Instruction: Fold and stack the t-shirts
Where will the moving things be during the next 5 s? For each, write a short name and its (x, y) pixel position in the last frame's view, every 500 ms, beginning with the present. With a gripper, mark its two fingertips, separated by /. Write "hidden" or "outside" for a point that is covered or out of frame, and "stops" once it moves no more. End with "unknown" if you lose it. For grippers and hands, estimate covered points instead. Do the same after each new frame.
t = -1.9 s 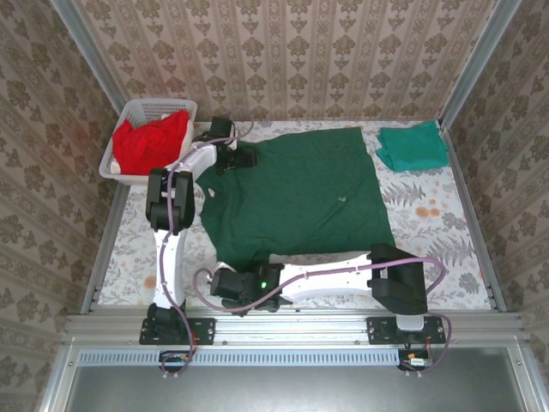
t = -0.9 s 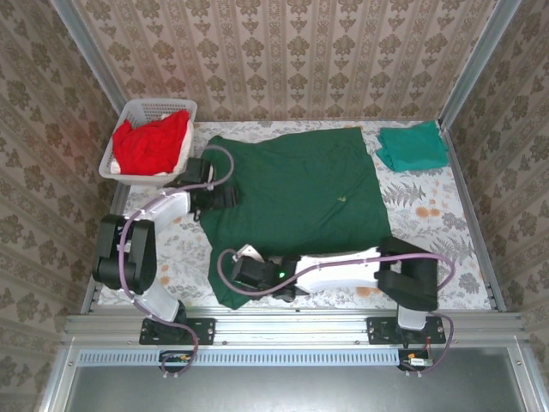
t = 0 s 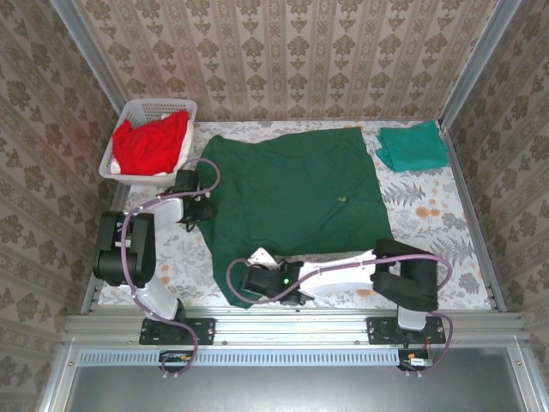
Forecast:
robot's left gripper: (201, 215)/(207, 213) (202, 213)/(205, 212) (202, 213)/(206, 212) (202, 213)/(206, 212) (202, 213)/(206, 212) (202, 213)/(206, 212) (202, 213)/(207, 212) (202, 213)/(207, 212) (202, 213)/(209, 211) (191, 216)/(220, 208) (208, 285)/(230, 283)
robot's right gripper: (274, 274)/(275, 273) (286, 282)/(290, 278) (249, 289)/(255, 280) (239, 303)/(241, 300) (239, 314)/(242, 306) (260, 276)/(265, 263) (252, 273)/(252, 271) (256, 280)/(257, 278) (271, 283)/(278, 264) (341, 232)/(370, 233) (378, 232)/(399, 247)

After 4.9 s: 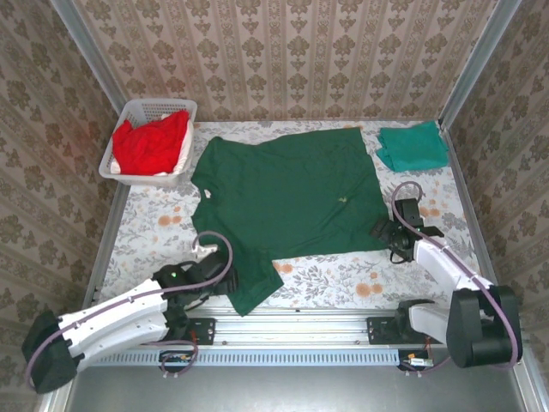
dark green t-shirt: (288, 204) (288, 204) (288, 204) (288, 204) (287, 205) (290, 202) (292, 198) stops
robot's left gripper: (208, 279)/(231, 277) (216, 289)/(233, 287) (228, 294)/(243, 293) (236, 293)/(236, 293) (216, 287)/(216, 287) (200, 261)/(200, 261) (205, 216)/(206, 216) (217, 185)/(218, 185) (212, 186)/(225, 185) (190, 228)/(213, 224) (200, 230)/(204, 229)
robot's right gripper: (378, 232)/(400, 247) (379, 236)/(395, 248) (377, 235)/(391, 245) (384, 242)/(388, 244) (387, 237)/(387, 238) (396, 236)/(397, 236) (387, 216)/(387, 216) (379, 194)/(380, 194) (379, 194)/(390, 200) (375, 216)/(389, 223) (379, 222)/(392, 228)

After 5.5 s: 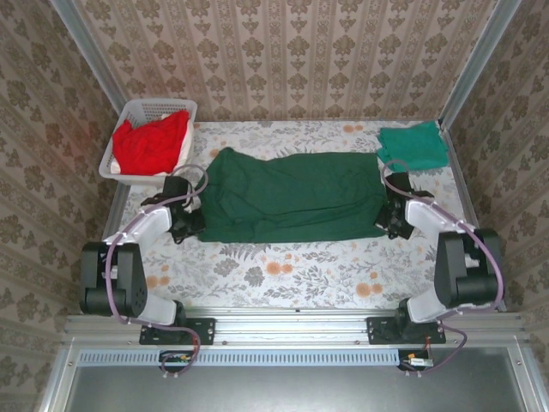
robot's left gripper: (196, 230)/(197, 230) (183, 243)/(198, 237) (194, 216)/(215, 212) (203, 218)/(223, 214) (195, 223)/(216, 218) stops
robot's right gripper: (389, 229)/(390, 230) (380, 223)/(393, 229) (368, 213)/(381, 217) (377, 210)/(377, 210) (386, 211)/(386, 211) (379, 217)/(388, 219) (383, 238)/(393, 242) (379, 237)/(387, 240) (383, 233)/(388, 235) (382, 242)/(387, 244) (386, 237)/(386, 238)

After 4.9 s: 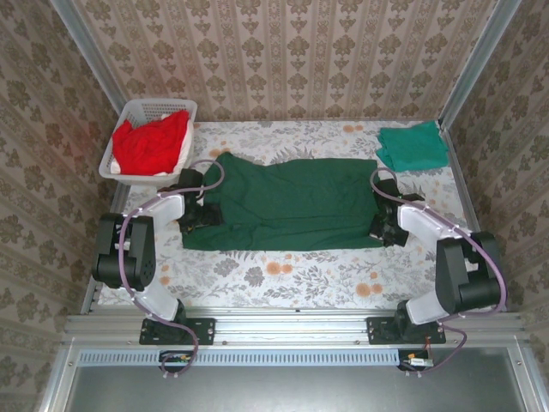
robot's left gripper: (194, 225)/(216, 221) (193, 225)/(215, 220) (193, 225)/(215, 220) (193, 224)/(215, 219) (193, 224)/(214, 219) (194, 214)/(217, 209) (219, 217)/(240, 215) (208, 215)/(229, 212) (207, 221)/(230, 217) (214, 218)/(238, 216) (283, 207)/(304, 212)
robot's right gripper: (385, 239)/(386, 240) (388, 248)/(389, 249) (388, 251)/(388, 252) (375, 252)/(387, 261) (353, 240)/(374, 251) (346, 227)/(368, 237) (322, 220)/(342, 226) (308, 218)/(329, 215) (303, 241)/(329, 237) (309, 234)/(337, 231) (339, 252)/(359, 252)

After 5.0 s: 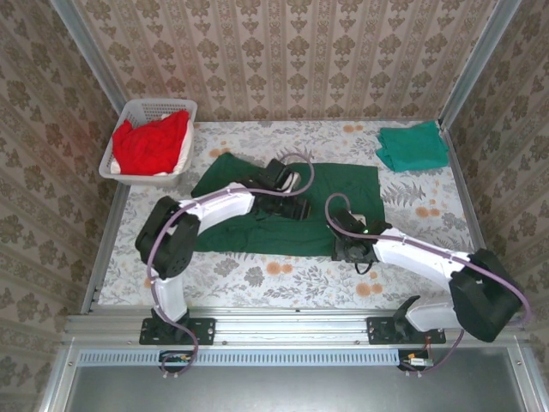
robot's left gripper: (282, 207)/(303, 211) (286, 214)/(306, 218) (286, 212)/(305, 215) (286, 210)/(305, 212) (277, 208)/(298, 211) (231, 209)/(257, 209) (202, 241)/(228, 237) (197, 243)/(222, 236) (194, 242)/(220, 235) (217, 226)/(235, 224) (226, 217)/(226, 217)
robot's right gripper: (339, 251)/(359, 252) (346, 251)/(350, 251) (347, 247)/(347, 247) (349, 260)/(350, 260) (342, 252)/(357, 253) (356, 249)/(370, 252) (364, 239)/(382, 244) (364, 229)/(383, 236) (348, 219)/(376, 225) (340, 234)/(366, 237) (340, 232)/(366, 236)

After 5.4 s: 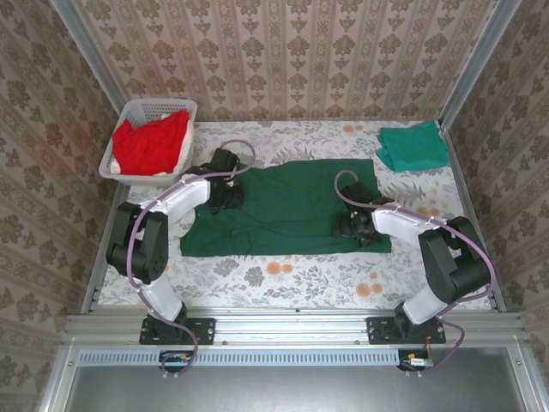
robot's left gripper: (232, 203)/(234, 203) (185, 224)/(200, 218) (195, 207)/(204, 203) (202, 196)/(203, 196) (205, 185)/(206, 184) (209, 178)/(216, 175) (203, 170)/(219, 165) (213, 165)/(232, 161) (225, 161)/(227, 160) (224, 151)/(224, 151) (223, 171)/(224, 171)
robot's right gripper: (339, 232)/(364, 235) (270, 227)/(290, 214) (230, 232)/(240, 216) (230, 236)/(235, 225) (235, 230)/(237, 226) (251, 209)/(251, 208) (272, 186)/(282, 183) (334, 166)/(350, 166) (352, 167)/(371, 170) (360, 162)/(375, 167) (366, 174)/(367, 175)

